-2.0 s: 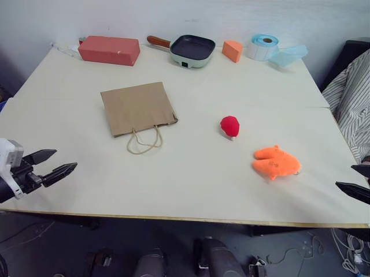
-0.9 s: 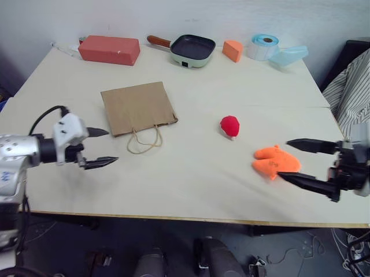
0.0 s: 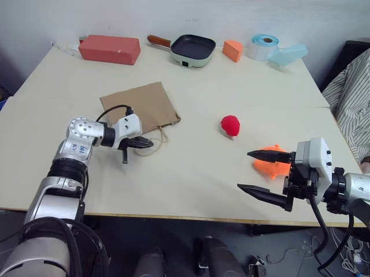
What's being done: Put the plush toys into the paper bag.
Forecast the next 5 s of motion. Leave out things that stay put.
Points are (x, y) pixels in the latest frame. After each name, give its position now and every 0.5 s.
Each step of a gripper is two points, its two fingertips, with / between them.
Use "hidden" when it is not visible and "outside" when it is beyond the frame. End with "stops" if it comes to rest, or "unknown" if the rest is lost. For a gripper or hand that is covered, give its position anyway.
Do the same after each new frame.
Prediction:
brown paper bag: (140, 110) (176, 136) (180, 136) (176, 145) (176, 147) (183, 147) (189, 144) (197, 136) (203, 142) stops
orange plush toy: (276, 162) (275, 160) (273, 158) (271, 157) (267, 155) (267, 156) (270, 157) (273, 158) (275, 160) (276, 162) (224, 149)
red plush toy: (230, 127) (228, 125) (228, 124) (224, 123) (220, 122) (221, 123) (224, 124) hidden (229, 124) stops
left gripper: (152, 143)/(154, 145) (194, 114)/(196, 116) (202, 113)/(204, 114) (208, 99)/(209, 101) (219, 119)/(220, 121) (210, 103)/(212, 106) (202, 86)/(203, 88) (201, 102)/(203, 104) (200, 107)/(201, 110) stops
right gripper: (247, 154)/(237, 185) (219, 143)/(214, 153) (191, 150)/(190, 152) (172, 151)/(171, 154) (172, 154)/(171, 157) (169, 153)/(168, 156) (175, 152)/(174, 154) (219, 155)/(217, 160) (288, 152)/(278, 168) (277, 157)/(273, 167) (222, 139)/(219, 153)

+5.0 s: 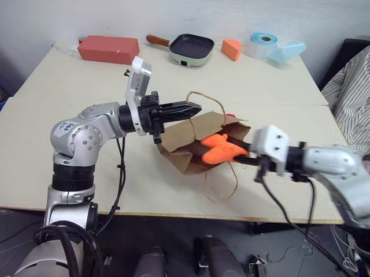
brown paper bag: (203, 142) (188, 139) (175, 134) (180, 138) (183, 133) (181, 133) (180, 132) (184, 134) (183, 136) (174, 140) (174, 143)
orange plush toy: (224, 149) (185, 145) (164, 144) (171, 148) (178, 142) (174, 141) (171, 140) (177, 141) (180, 139) (181, 141) (176, 149)
red plush toy: (229, 124) (225, 123) (225, 123) (222, 123) (231, 125) (227, 124) (224, 122) (239, 121) (214, 126) (198, 126) (198, 140)
left gripper: (200, 106)/(202, 109) (191, 109)/(193, 111) (174, 97)/(176, 99) (177, 99)/(179, 102) (173, 100)/(175, 103) (174, 102)/(176, 105) (175, 105)/(176, 107) (181, 107)/(182, 109) (191, 109)/(193, 112) (195, 109)/(197, 111) (193, 107)/(195, 110)
right gripper: (222, 139)/(219, 153) (175, 139)/(173, 149) (155, 137)/(154, 147) (163, 138)/(161, 163) (240, 151)/(229, 177) (230, 126)/(221, 141) (220, 117)/(216, 122) (233, 118)/(229, 123) (206, 123)/(200, 129) (191, 122)/(186, 129) (206, 137)/(194, 151)

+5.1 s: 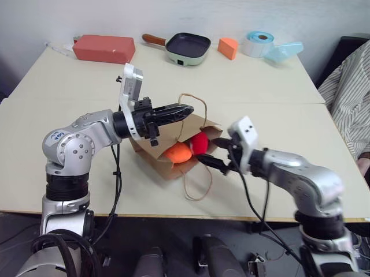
brown paper bag: (175, 144) (176, 144) (176, 143) (182, 140) (199, 139) (208, 145) (209, 142) (208, 142) (210, 141) (210, 140) (196, 137)
orange plush toy: (175, 151) (176, 150) (175, 149) (177, 146) (196, 151) (206, 157) (205, 155) (204, 155) (203, 154) hidden (191, 144)
red plush toy: (198, 143) (200, 144) (198, 145) (201, 143) (208, 137) (212, 144) (213, 142) (212, 142) (210, 141) hidden hidden
left gripper: (193, 107)/(194, 109) (193, 106)/(194, 108) (193, 105)/(194, 107) (193, 104)/(194, 106) (191, 77)/(193, 79) (194, 89)/(196, 92) (190, 86)/(192, 88) (190, 86)/(192, 89) (191, 80)/(192, 83) (190, 73)/(192, 75) (173, 83)/(179, 92)
right gripper: (210, 140)/(196, 156) (220, 173)/(206, 191) (208, 173)/(204, 179) (213, 172)/(212, 174) (238, 133)/(237, 134) (251, 142)/(248, 146) (280, 165)/(271, 184) (273, 162)/(265, 188) (257, 125)/(256, 129) (247, 81)/(244, 89) (237, 102)/(229, 123)

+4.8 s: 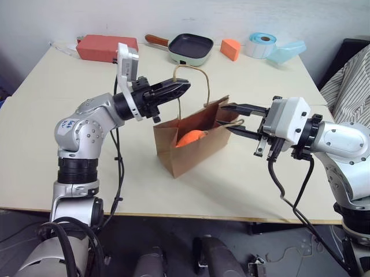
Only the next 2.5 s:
brown paper bag: (194, 137) (198, 136) (196, 136) (198, 136) (198, 135) (209, 141)
left gripper: (189, 81)/(191, 84) (149, 85)/(161, 104) (160, 116)/(169, 138) (171, 133)/(173, 156) (182, 133)/(188, 151) (185, 138)/(188, 144)
right gripper: (220, 107)/(216, 121) (262, 93)/(249, 128) (220, 138)/(216, 149) (189, 144)/(188, 146) (188, 144)/(187, 146) (227, 149)/(227, 151)

